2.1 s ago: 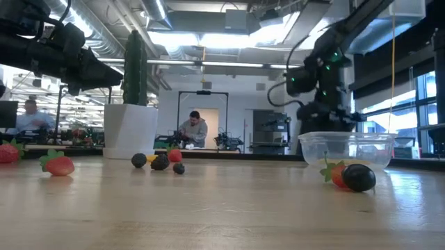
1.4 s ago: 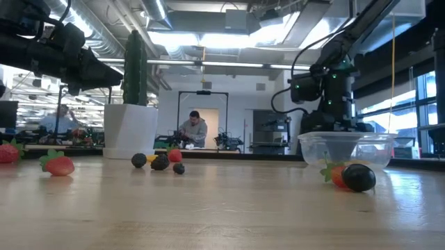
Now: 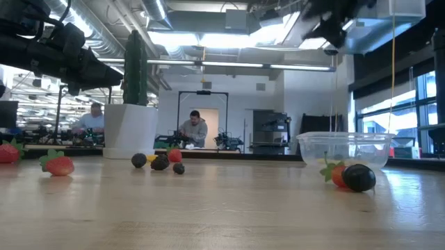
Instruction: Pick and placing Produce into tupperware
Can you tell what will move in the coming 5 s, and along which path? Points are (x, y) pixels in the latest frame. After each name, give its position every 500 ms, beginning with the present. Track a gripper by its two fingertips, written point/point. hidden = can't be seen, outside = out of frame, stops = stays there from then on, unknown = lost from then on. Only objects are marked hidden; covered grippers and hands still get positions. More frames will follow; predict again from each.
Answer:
dark cherry: (359, 178) (359, 178) (359, 178) (359, 178) (359, 178) (359, 178) (360, 178) (361, 178) (365, 163) (335, 89) (320, 68)
robot's right gripper: (303, 20)/(302, 39) outside/(299, 18) (342, 30)/(327, 52) (336, 104)/(326, 109) (352, 135)/(341, 136) (359, 153)/(343, 147) (350, 166)/(334, 157) (346, 182)/(333, 172) (345, 181)/(339, 179) (314, 69)/(314, 78) (329, 76)/(336, 81)

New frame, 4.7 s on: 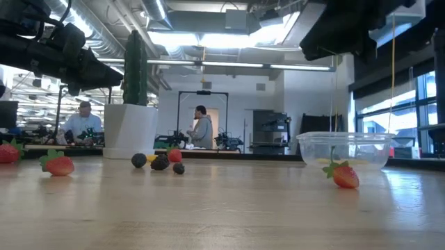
dark cherry: (314, 47) (323, 81) (332, 116) (341, 150) (341, 160) stops
robot's right gripper: (300, 48)/(304, 57) (340, 93)/(348, 96) (337, 126)/(345, 127) (330, 152)/(339, 152) (325, 150)/(337, 151) (281, 89)/(290, 93) (277, 2)/(282, 14) (319, 14)/(315, 32) (335, 58)/(333, 79) (339, 53)/(332, 79) (341, 62)/(330, 83)

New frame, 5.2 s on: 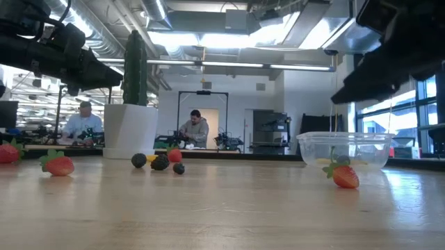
red strawberry: (343, 176) (343, 176) (343, 176) (343, 175) (341, 167) (338, 133) (319, 43) (339, 63) (338, 108) (330, 134) (331, 153)
robot's right gripper: (339, 82)/(328, 98) (337, 136)/(330, 146) (337, 162)/(329, 169) (330, 179)/(318, 175) (331, 192)/(325, 188) (314, 140)/(313, 143) (302, 47)/(304, 52) (331, 69)/(336, 73) (325, 119)/(330, 120) (321, 142)/(326, 143) (323, 146)/(330, 146)

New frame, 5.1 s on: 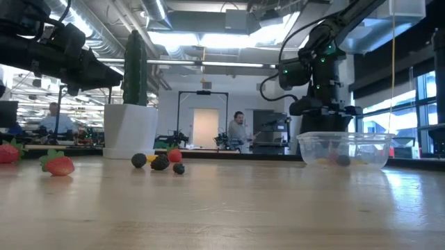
robot's right gripper: (323, 146)/(332, 146) (324, 137)/(338, 138) (289, 102)/(302, 106) outside/(242, 14) outside outside/(196, 22) (168, 74)/(179, 89) (170, 135)/(182, 141) (164, 143)/(177, 147) (168, 152)/(181, 154) (165, 166)/(178, 168)

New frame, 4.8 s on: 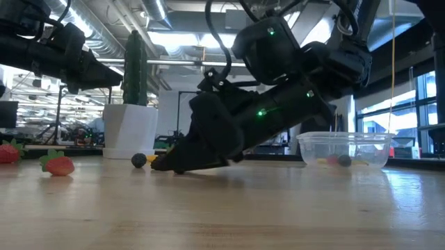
small dark blueberry: (179, 168) (179, 168) (188, 158) hidden hidden hidden hidden (321, 161) stops
robot's left gripper: (120, 83)/(122, 80) (120, 83)/(122, 80) (120, 83)/(122, 80) (120, 83)/(122, 80) (120, 84)/(122, 80) (120, 84)/(122, 80) (120, 84)/(122, 80) (120, 84)/(122, 80) (120, 84)/(123, 77) (122, 86)/(121, 73) (142, 77)/(138, 68)
robot's right gripper: (165, 164)/(179, 167) (169, 170)/(177, 170) (178, 173)/(181, 173) (207, 65)/(209, 68) (317, 72)/(320, 74) (327, 119)/(330, 119) (325, 147)/(329, 147) (324, 148)/(336, 147) (295, 83)/(308, 87) (276, 21)/(286, 32) (273, 22)/(283, 33)

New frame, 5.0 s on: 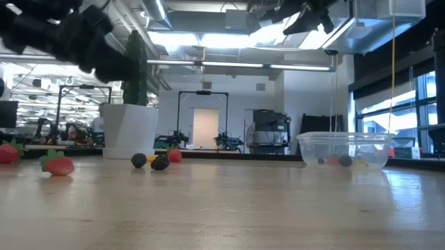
dark cherry: (346, 160) (346, 160) (346, 160) (346, 160) (346, 160) (346, 160) (346, 160) (346, 160) (346, 160) (351, 160) (358, 161)
red strawberry: (334, 160) (334, 160) (334, 160) (334, 160) (334, 160) (334, 160) (334, 160) (334, 160) (334, 160) (339, 160) (345, 160)
small dark blueberry: (321, 161) (321, 161) (321, 161) (321, 161) (321, 161) (321, 161) (321, 161) (321, 161) (321, 161) (320, 161) (333, 158)
blackberry: (160, 162) (160, 162) (160, 162) (160, 162) (160, 162) (185, 136) (226, 92) (287, 81) (322, 114) (329, 153) (321, 160)
robot's left gripper: (142, 77)/(138, 68) (169, 105)/(162, 99) (168, 148)/(159, 148) (166, 169)/(156, 171) (165, 169)/(159, 172) (165, 168)/(163, 170) (233, 95)/(234, 94) (294, 65)/(297, 64) (328, 114)/(332, 113) (324, 129)/(331, 129) (312, 95)/(321, 95)
robot's right gripper: (273, 22)/(283, 33) (272, 26)/(282, 37) (273, 30)/(284, 40) (275, 33)/(285, 43) (275, 33)/(285, 43) (275, 33)/(285, 43) (277, 27)/(287, 37) outside/(304, 9) outside/(309, 10) (302, 1)/(310, 15) (305, 1)/(313, 15)

